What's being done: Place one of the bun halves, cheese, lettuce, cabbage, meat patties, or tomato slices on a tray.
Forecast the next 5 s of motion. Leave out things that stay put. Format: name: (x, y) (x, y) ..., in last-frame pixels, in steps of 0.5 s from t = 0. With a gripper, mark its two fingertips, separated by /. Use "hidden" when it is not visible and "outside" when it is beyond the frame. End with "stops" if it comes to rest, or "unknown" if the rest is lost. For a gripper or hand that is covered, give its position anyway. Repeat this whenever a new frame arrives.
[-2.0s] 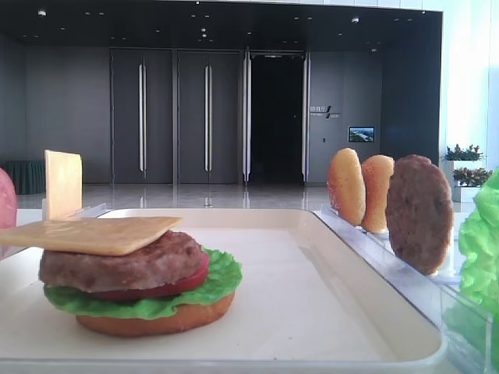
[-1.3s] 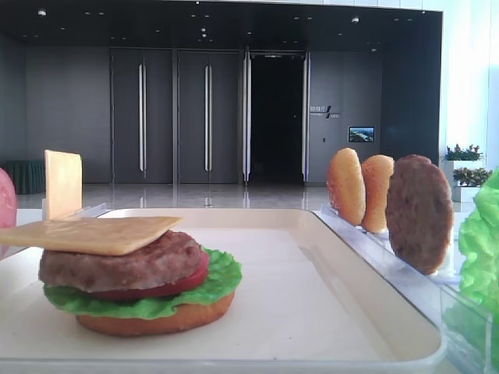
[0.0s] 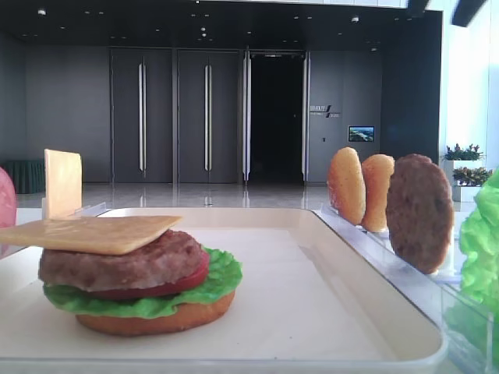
sesame top bun half: (346, 186) (347, 185) (347, 185) (347, 185) (347, 185) (347, 186) (347, 187) (347, 188) (348, 185) (353, 148) (392, 83)
robot's right gripper: (406, 10)/(438, 19) (303, 55)/(338, 64) (325, 91)/(360, 100) (325, 121)/(360, 130) (325, 147)/(361, 155) (325, 152)/(360, 159) (322, 155)/(356, 163) (335, 163)/(352, 166) (338, 163)/(354, 166) (343, 118)/(358, 121) (338, 52)/(354, 57)

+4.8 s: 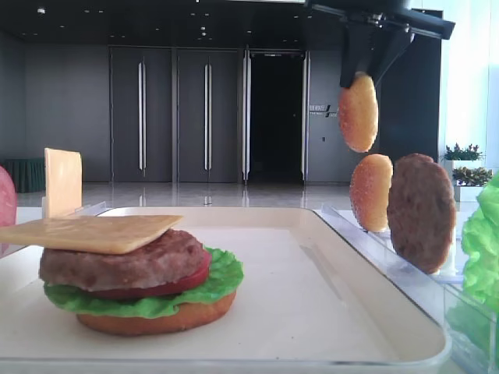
sesame top bun half: (358, 112) (429, 51) (483, 4) hidden hidden hidden (165, 164) (153, 166) (141, 169) (128, 163) (108, 169)
robot's right gripper: (345, 82)/(360, 85) (358, 0)/(375, 6) outside outside outside (167, 76)/(182, 112) (198, 100)/(211, 130) (154, 91)/(170, 122) (162, 109)/(178, 137) (150, 101)/(168, 132) (129, 106)/(149, 139)

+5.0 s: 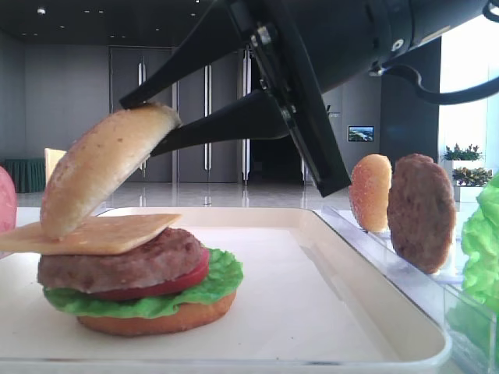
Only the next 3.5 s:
sesame top bun half: (108, 169) (112, 171) (128, 183) (147, 206) (153, 217) stops
robot's right gripper: (129, 106)/(149, 139) (130, 106)/(150, 141) (136, 116)/(177, 172) (177, 171)/(221, 211) (221, 138)/(263, 165) (411, 125)/(448, 141) outside outside

